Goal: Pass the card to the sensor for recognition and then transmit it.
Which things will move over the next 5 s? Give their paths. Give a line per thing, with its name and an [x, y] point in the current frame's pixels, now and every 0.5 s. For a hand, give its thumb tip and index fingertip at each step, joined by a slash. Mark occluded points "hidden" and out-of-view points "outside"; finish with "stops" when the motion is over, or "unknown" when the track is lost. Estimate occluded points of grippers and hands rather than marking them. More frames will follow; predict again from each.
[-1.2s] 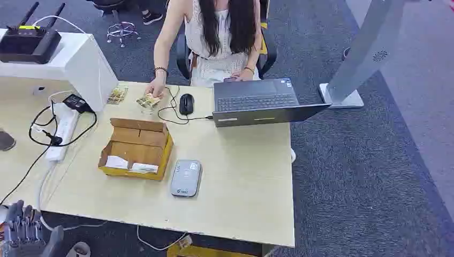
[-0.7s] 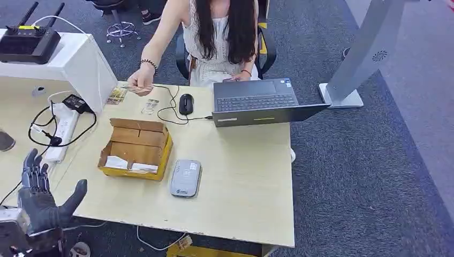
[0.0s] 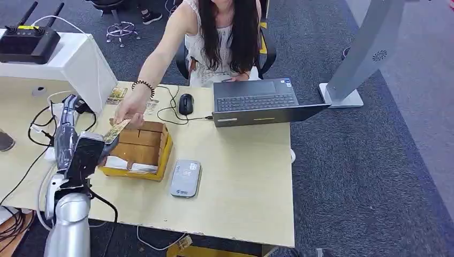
yellow printed card: [116, 131] [102, 98] hidden hidden hidden hidden hidden hidden hidden hidden hidden
robot hand: [115, 139]/[81, 102] [101, 101]/[91, 76] [97, 77]/[96, 68] [116, 91]/[116, 84] [149, 120]/[149, 112] [170, 140]/[171, 133] [171, 153]/[172, 147] [176, 165]/[177, 159] [177, 163]/[179, 157] [175, 153]/[177, 147] [149, 118]/[149, 111]
human hand on the left: [119, 121]/[117, 124] [105, 93]/[106, 97] [112, 49]/[111, 54] [132, 57]/[131, 63] [147, 94]/[148, 98] stops
human hand on the right: [233, 77]/[230, 81] [232, 78]/[229, 81] [231, 78]/[228, 82] [232, 77]/[231, 81] [233, 77]/[233, 81] [234, 77]/[234, 81] [235, 77]/[234, 81] [233, 76]/[233, 80] [232, 76]/[231, 81] [232, 77]/[231, 81] [234, 67]/[235, 73]

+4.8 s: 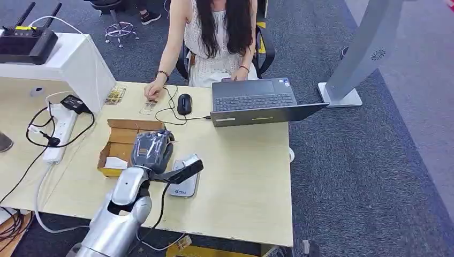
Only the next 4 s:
yellow printed card: hidden hidden hidden [119, 85] [148, 102] [151, 105] [154, 107] stops
robot hand: [171, 143]/[172, 136] [115, 80]/[113, 72] [110, 80]/[109, 72] [116, 94]/[108, 61] [139, 126]/[128, 84] [143, 144]/[132, 101] [146, 162]/[136, 119] [145, 192]/[143, 153] [138, 191]/[135, 151]
human hand on the left: [148, 95]/[150, 99] [149, 94]/[145, 97] [106, 67]/[109, 80] [114, 82]/[118, 87] [143, 93]/[137, 94] [140, 93]/[136, 94] stops
human hand on the right: [233, 77]/[232, 81] [237, 53]/[239, 62] [229, 2]/[231, 0] [242, 2]/[245, 0] outside outside [250, 2]/[255, 1] [232, 76]/[233, 80] [231, 74]/[232, 80]

